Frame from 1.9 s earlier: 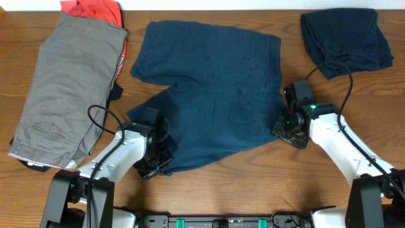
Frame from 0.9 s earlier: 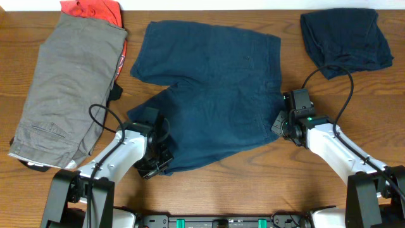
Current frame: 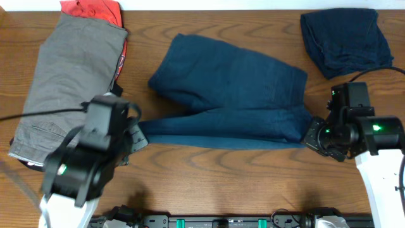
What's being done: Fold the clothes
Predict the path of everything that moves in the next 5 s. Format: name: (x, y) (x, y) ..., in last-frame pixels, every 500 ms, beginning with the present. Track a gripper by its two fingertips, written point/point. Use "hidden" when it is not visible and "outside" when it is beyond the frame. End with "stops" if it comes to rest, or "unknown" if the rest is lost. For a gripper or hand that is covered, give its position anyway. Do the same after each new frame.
navy blue shorts: (230, 98) (220, 109) (224, 100) (229, 95) (228, 87) (225, 84) (220, 77) (217, 92) (226, 95) (231, 94) (232, 94)
robot's left gripper: (132, 129)/(133, 129) (130, 115)/(130, 115) (150, 69)/(151, 69) (162, 51)/(163, 51) (164, 39)/(164, 39) (157, 36)/(158, 35) (129, 49)/(130, 49) (122, 60)/(123, 60) (149, 39)/(150, 39) (165, 36)/(166, 36) (149, 42)/(178, 35)
robot's right gripper: (308, 141)/(308, 141) (314, 133)/(314, 133) (312, 94)/(312, 94) (306, 79)/(306, 79) (307, 73)/(307, 73) (308, 73)/(308, 73) (321, 91)/(321, 91) (322, 103)/(322, 103) (313, 102)/(313, 102) (307, 96)/(307, 96) (296, 88)/(317, 100)

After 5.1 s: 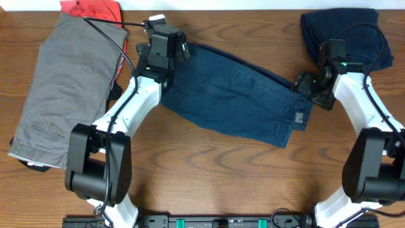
navy blue shorts: (232, 94) (232, 94) (232, 94) (226, 97) (219, 100) (216, 101) (216, 101) (216, 101) (215, 101) (214, 101) (225, 99)
robot's left gripper: (148, 44)/(177, 38) (149, 51)/(180, 51) (154, 70)/(182, 73) (144, 83)/(173, 85) (144, 85)/(173, 88) (148, 86)/(170, 88) (149, 99)/(149, 98) (151, 97)/(152, 97) (152, 96)/(152, 96) (152, 95)/(153, 95) (159, 95)/(159, 95)
robot's right gripper: (295, 89)/(318, 101) (283, 88)/(313, 95) (283, 98)/(311, 106) (281, 83)/(305, 91) (267, 76)/(291, 74) (268, 82)/(295, 81) (291, 77)/(310, 82) (282, 86)/(301, 91) (278, 95)/(292, 98) (273, 100)/(274, 100) (291, 91)/(291, 91)

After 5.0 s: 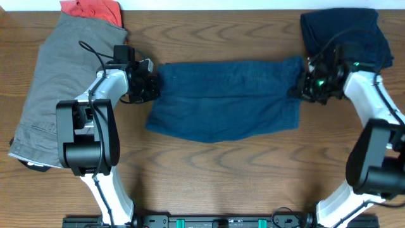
navy blue shorts: (225, 99) (224, 85) (201, 89) (194, 94) (194, 95) (193, 96) (193, 96) (203, 92) (213, 89) (213, 89) (215, 85)
robot's left gripper: (159, 95)/(159, 95) (161, 95)/(162, 95) (161, 95)/(162, 95) (161, 95)/(162, 95) (160, 96)/(161, 96) (134, 97)/(159, 92) (109, 82)/(140, 73) (106, 82)/(138, 72) (100, 80)/(133, 70) (75, 87)/(106, 71) (71, 90)/(102, 72)
robot's right gripper: (291, 91)/(291, 91) (268, 64)/(268, 64) (213, 62)/(213, 62) (173, 84)/(178, 84) (166, 86)/(192, 83) (191, 79)/(215, 74) (200, 108)/(220, 98) (229, 97)/(251, 88) (231, 75)/(255, 62) (187, 113)/(205, 90) (191, 123)/(205, 102)

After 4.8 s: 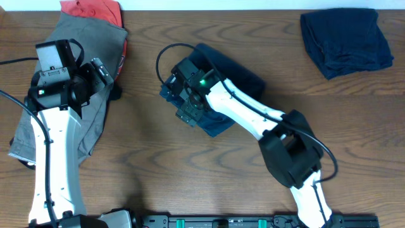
navy blue shorts: (213, 89) (219, 79) (226, 68) (233, 58) (259, 16) (308, 8) (332, 7) (341, 12) (345, 20) (348, 28) (349, 35)
robot's left gripper: (71, 89)/(102, 72) (73, 93)/(104, 75) (78, 97)/(108, 80) (79, 97)/(108, 80) (79, 96)/(108, 79) (79, 96)/(107, 79) (79, 96)/(107, 78) (79, 96)/(107, 77) stops
robot's right gripper: (186, 118)/(203, 96) (194, 120)/(205, 104) (209, 104)/(209, 104) (231, 58)/(231, 57) (281, 19)/(282, 19) outside outside outside (371, 15)/outside (362, 17)/outside outside

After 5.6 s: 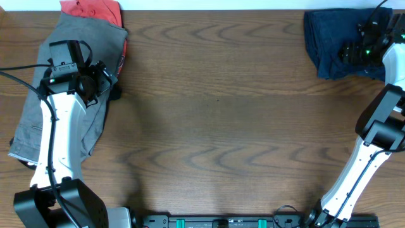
robot's right gripper: (341, 54)/(362, 56) (357, 34)/(391, 33) (324, 36)/(366, 16) (322, 47)/(365, 26) (318, 59)/(365, 35) (290, 102)/(329, 81) (281, 131)/(316, 115) (285, 131)/(321, 120) (290, 131)/(326, 123) stops

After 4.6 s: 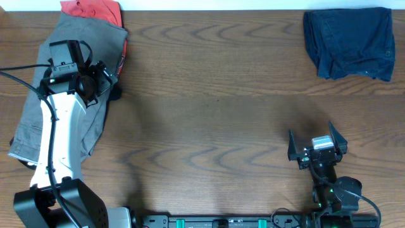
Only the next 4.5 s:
robot's left gripper: (82, 96)/(107, 77) (80, 95)/(106, 75) (100, 83)/(133, 76) (104, 120)/(137, 115) (106, 128)/(139, 124) stops

